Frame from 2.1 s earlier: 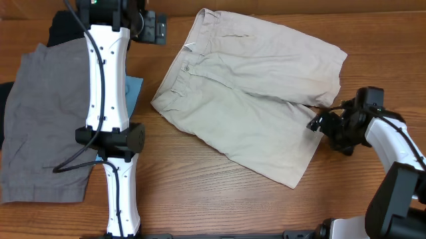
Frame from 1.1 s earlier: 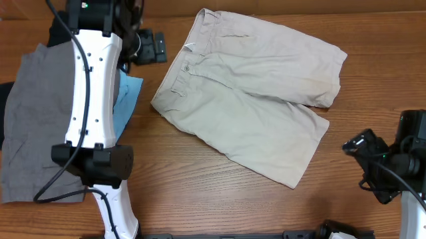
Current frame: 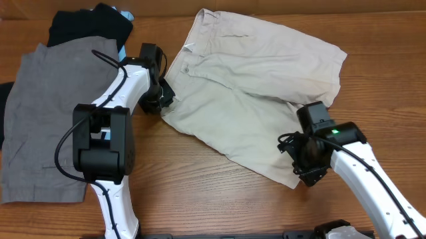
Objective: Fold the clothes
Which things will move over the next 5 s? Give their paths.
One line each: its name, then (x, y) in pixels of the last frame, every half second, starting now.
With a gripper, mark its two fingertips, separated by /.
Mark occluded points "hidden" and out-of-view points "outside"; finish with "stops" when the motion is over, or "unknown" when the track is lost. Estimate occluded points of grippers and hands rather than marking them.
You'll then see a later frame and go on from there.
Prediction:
beige shorts: (256, 88) (256, 88) (256, 88) (255, 87) (251, 83) (248, 94) (243, 100) (241, 101) (240, 98) stops
robot's left gripper: (160, 109)/(165, 106) (163, 107)/(163, 107) (162, 107)/(163, 107) (162, 110)/(163, 109) (155, 92)/(156, 92) (144, 101)/(145, 100) (148, 78)/(148, 78) (164, 55)/(165, 55) (153, 53)/(181, 43) (154, 28)/(177, 27) (202, 73)/(203, 73)
robot's right gripper: (283, 154)/(300, 176) (286, 166)/(296, 185) (282, 177)/(289, 190) (284, 181)/(284, 181) (324, 149)/(324, 149) (346, 150)/(346, 150) (333, 121)/(333, 121) (319, 98)/(319, 98) (308, 87)/(331, 105) (302, 71)/(322, 79) (309, 72)/(328, 81)

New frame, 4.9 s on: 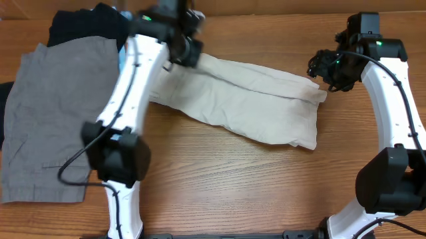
beige shorts: (240, 98) (238, 96) (238, 93) (238, 93) (238, 93) (238, 93) (244, 95) (250, 95) (236, 86) (216, 76) (220, 77)
robot's left gripper: (195, 62)/(195, 62) (211, 67)/(211, 67) (212, 57)/(214, 58) (147, 38)/(179, 40) (145, 57)/(172, 59) (153, 69)/(176, 67) (169, 81)/(187, 79) (185, 85)/(186, 85) (176, 77)/(177, 77) (167, 58)/(168, 58) (173, 61)/(174, 61)
robot's right gripper: (309, 72)/(327, 81) (308, 76)/(327, 85) (307, 76)/(328, 87) (304, 76)/(329, 89) (303, 78)/(328, 92) (303, 88)/(328, 102) (303, 86)/(327, 99) (304, 82)/(326, 95) (304, 92)/(304, 92) (292, 101)/(292, 101) (285, 97)/(285, 97)

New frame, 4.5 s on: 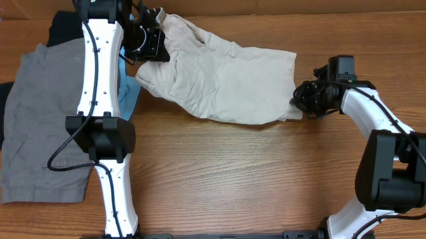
beige shorts: (216, 76) (220, 77) (224, 78) (235, 79) (246, 80) (253, 80) (252, 80) (252, 80) (255, 76) (258, 72) (316, 62)
robot's left gripper: (167, 58)/(168, 58) (173, 61)/(174, 61) (186, 57)/(186, 57) (242, 65)/(244, 66) (245, 63)/(269, 68) (271, 67)/(297, 74) (163, 7)/outside (145, 20)/(176, 10) (144, 22)/(175, 12) (153, 29)/(184, 21) (152, 30)/(184, 22)
robot's right gripper: (292, 101)/(292, 101) (285, 97)/(285, 97) (276, 102)/(276, 102) (276, 103)/(276, 103) (320, 60)/(322, 62) (344, 58)/(349, 63) (298, 64)/(322, 75) (267, 85)/(293, 93) (272, 89)/(290, 97) (281, 84)/(282, 86) (371, 81)/(371, 83)

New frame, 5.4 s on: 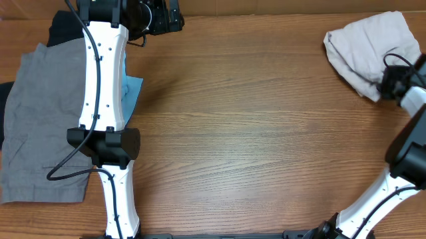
beige shorts: (373, 53) (358, 47) (344, 41) (340, 38) (343, 37) (345, 37) (347, 36) stops
robot's right gripper: (387, 73)/(386, 75) (352, 57)/(351, 59) (363, 33)/(361, 61) (356, 18)/(370, 27) (306, 45)/(306, 45) (307, 52)/(307, 52) (320, 42)/(320, 42) (318, 37)/(322, 39) (315, 28)/(322, 31) (305, 7)/(328, 17) outside

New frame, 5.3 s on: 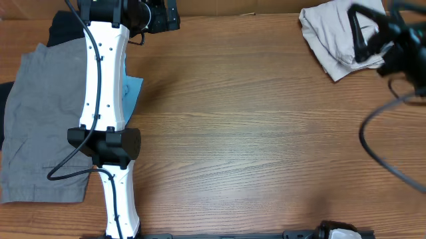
robot's left gripper: (146, 27)/(178, 20) (146, 28)/(178, 20) (146, 27)/(178, 20) (146, 27)/(178, 20) (146, 27)/(178, 20) (148, 27)/(181, 21) (135, 17)/(175, 15) (129, 84)/(166, 84) (108, 136)/(139, 129) (111, 146)/(144, 140) (107, 144)/(141, 139)
robot's right gripper: (353, 13)/(393, 9) (374, 62)/(419, 72) (315, 121)/(350, 119) (299, 137)/(331, 133) stops

